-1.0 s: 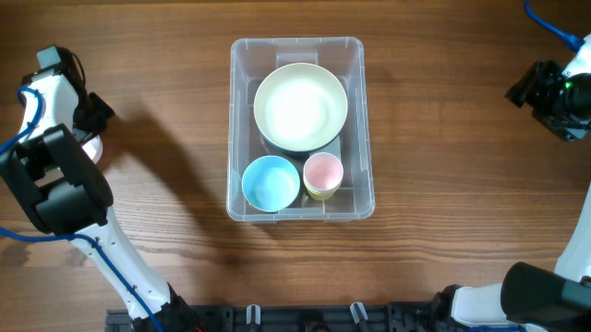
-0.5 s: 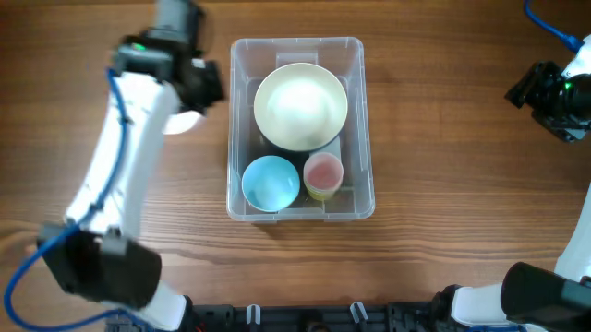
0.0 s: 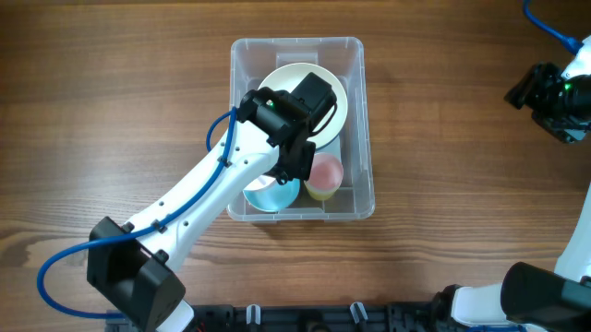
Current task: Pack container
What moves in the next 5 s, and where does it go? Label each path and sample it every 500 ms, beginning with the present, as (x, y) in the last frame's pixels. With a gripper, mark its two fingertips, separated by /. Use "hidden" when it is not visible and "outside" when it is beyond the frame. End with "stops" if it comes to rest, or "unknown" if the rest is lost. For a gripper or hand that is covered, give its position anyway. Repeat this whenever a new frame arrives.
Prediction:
small pale pink bowl: (256, 163) (271, 183) stops
left gripper: (278, 172)/(288, 179) (284, 172)/(296, 172) (231, 171)/(259, 172) (178, 169)/(221, 172) (125, 167)/(183, 172) (115, 184)/(173, 189) (115, 185)/(174, 191) (115, 185)/(174, 191) (113, 188)/(172, 193) (109, 197)/(166, 195) (126, 182)/(175, 169)
right gripper: (505, 98)/(534, 114) (505, 98)/(534, 114) (483, 111)/(520, 125) (461, 124)/(507, 136) (440, 137)/(494, 148) (436, 154)/(495, 163) (429, 169)/(490, 170) (399, 177)/(455, 162) (393, 180)/(448, 162) stops

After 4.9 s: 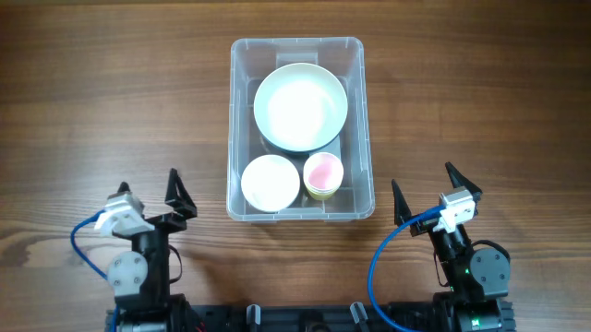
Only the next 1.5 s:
left gripper: (124, 183)/(173, 169) (133, 180)/(183, 171) (143, 177)/(194, 172) (152, 174)/(204, 174)

